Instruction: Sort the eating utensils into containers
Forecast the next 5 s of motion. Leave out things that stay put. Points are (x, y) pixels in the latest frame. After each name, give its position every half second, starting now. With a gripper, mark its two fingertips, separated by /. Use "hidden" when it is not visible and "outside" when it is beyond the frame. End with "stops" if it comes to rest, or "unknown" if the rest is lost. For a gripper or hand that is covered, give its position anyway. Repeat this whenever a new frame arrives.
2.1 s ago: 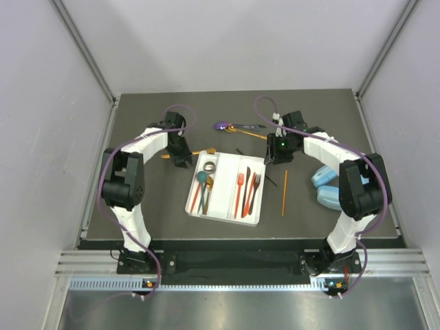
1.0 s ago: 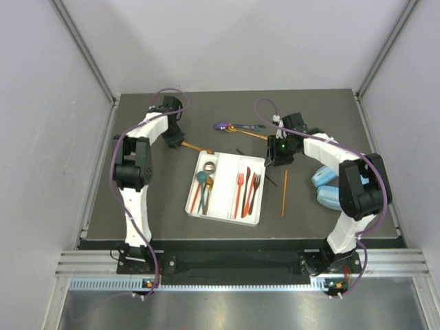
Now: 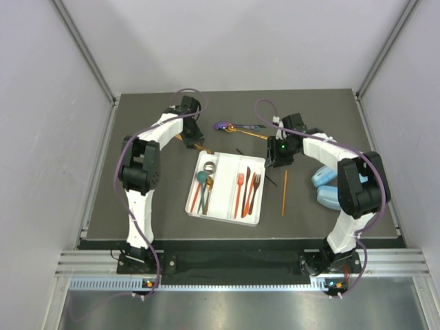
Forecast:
gold knife: (197, 146) (193, 146) (189, 146) (190, 144) (191, 142) (190, 142) (189, 142) (172, 145) (161, 149) stops
robot's left gripper: (195, 147)/(200, 145) (193, 145)/(198, 142) (190, 149)/(194, 146) (186, 145)/(190, 142) (185, 142)/(189, 140) (185, 145)/(188, 144) (186, 144)/(188, 143) (169, 147)/(171, 146) (161, 151)/(161, 151) (159, 152)/(164, 150) (162, 155)/(167, 152)

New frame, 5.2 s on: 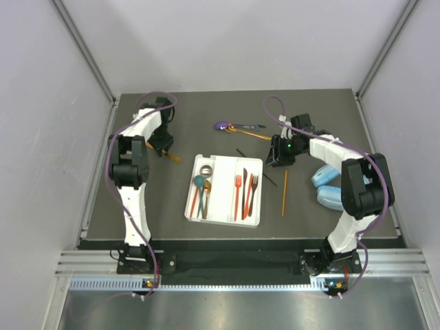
gold knife: (158, 150) (157, 154) (154, 161) (152, 163) (152, 163) (152, 163) (152, 163) (152, 163) (151, 164) (156, 164) (170, 164)
robot's left gripper: (160, 156)/(165, 152) (159, 153)/(160, 152) (162, 159)/(162, 159) (165, 156)/(167, 155) (148, 138)/(158, 132) (151, 145)/(161, 141) (146, 176)/(155, 166) (152, 176)/(159, 165) (152, 170)/(158, 159) (155, 166)/(155, 166) (165, 166)/(165, 166)
robot's right gripper: (266, 164)/(272, 165) (266, 164)/(272, 165) (265, 164)/(272, 165) (265, 164)/(272, 165) (235, 109)/(243, 107) (216, 117)/(223, 117) (226, 123)/(231, 127) (254, 101)/(258, 108) (271, 102)/(274, 109) (274, 101)/(277, 109) (275, 99)/(278, 107)

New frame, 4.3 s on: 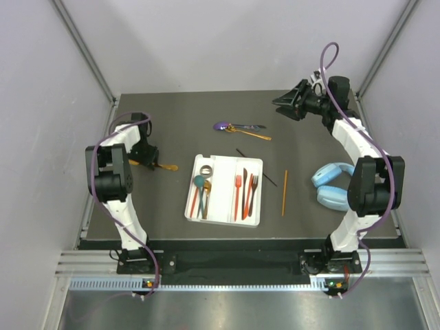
gold knife: (151, 164) (165, 164) (178, 164) (179, 165) (174, 166) (173, 166) (174, 166) (178, 168) (176, 170) stops
robot's left gripper: (153, 169)/(156, 165) (157, 167)/(157, 167) (182, 169)/(182, 169) (179, 166)/(179, 166) (171, 164)/(177, 163) (171, 173)/(177, 171) (176, 172)/(176, 172) (177, 174)/(177, 174) (176, 176)/(176, 176) (174, 171)/(177, 171) (173, 182)/(179, 180)

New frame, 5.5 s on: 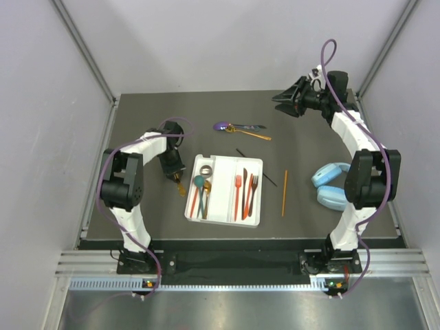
robot's left gripper: (177, 181)/(180, 180) (179, 181)/(179, 181) (177, 182)/(177, 182) (175, 181)/(175, 181) (172, 176)/(175, 176) (172, 183)/(178, 180) (172, 183)/(178, 181) (168, 185)/(174, 182) (173, 184)/(173, 184) (179, 187)/(179, 187) (181, 184)/(181, 184)

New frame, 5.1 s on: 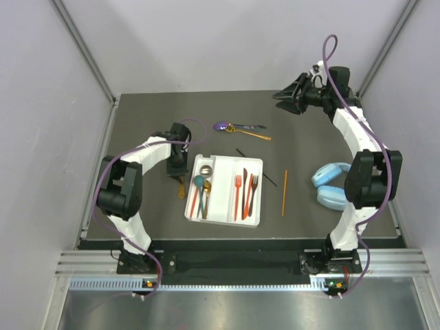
gold knife: (182, 173) (191, 170) (193, 169) (194, 169) (198, 170) (198, 171) (197, 171) (189, 172) (184, 172) stops
robot's left gripper: (182, 181)/(182, 181) (181, 175)/(181, 175) (184, 172)/(187, 172) (189, 172)/(193, 171) (194, 173)/(198, 173) (193, 176)/(198, 176) (195, 177)/(196, 177) (190, 179)/(190, 179) (181, 175)/(181, 175) (184, 176)/(189, 175) (184, 183)/(190, 181)
robot's right gripper: (273, 97)/(276, 105) (273, 100)/(276, 108) (273, 101)/(276, 109) (273, 104)/(276, 112) (273, 107)/(276, 115) (273, 109)/(277, 117) (278, 108)/(282, 116) (278, 108)/(282, 116) (278, 108)/(282, 116) (278, 108)/(281, 115) (278, 115)/(281, 123)

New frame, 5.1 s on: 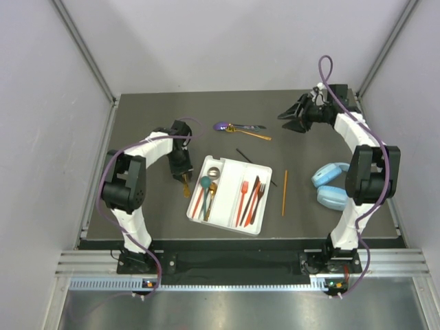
purple spoon: (236, 126) (236, 126) (236, 126) (236, 126) (236, 128) (236, 129) (236, 128) (237, 127) (245, 140) (251, 140) (256, 137)
gold spoon: (248, 133) (248, 133) (248, 133) (248, 133) (248, 133) (248, 133) (246, 134) (243, 135) (249, 149) (251, 153) (252, 154)
robot's left gripper: (185, 182)/(190, 180) (184, 180)/(190, 178) (182, 177)/(187, 176) (183, 170)/(187, 169) (182, 171)/(186, 170) (181, 175)/(185, 174) (179, 176)/(183, 175) (179, 177)/(183, 176) (180, 175)/(184, 174) (182, 167)/(186, 166) (182, 167)/(186, 166)
robot's right gripper: (278, 118)/(283, 126) (283, 131)/(294, 136) (251, 116)/(263, 115) (241, 117)/(254, 115) (236, 126)/(248, 125) (239, 131)/(249, 130) (240, 132)/(247, 129) (241, 131)/(241, 131) (248, 142)/(248, 142) (257, 154)/(257, 154) (259, 139)/(259, 139)

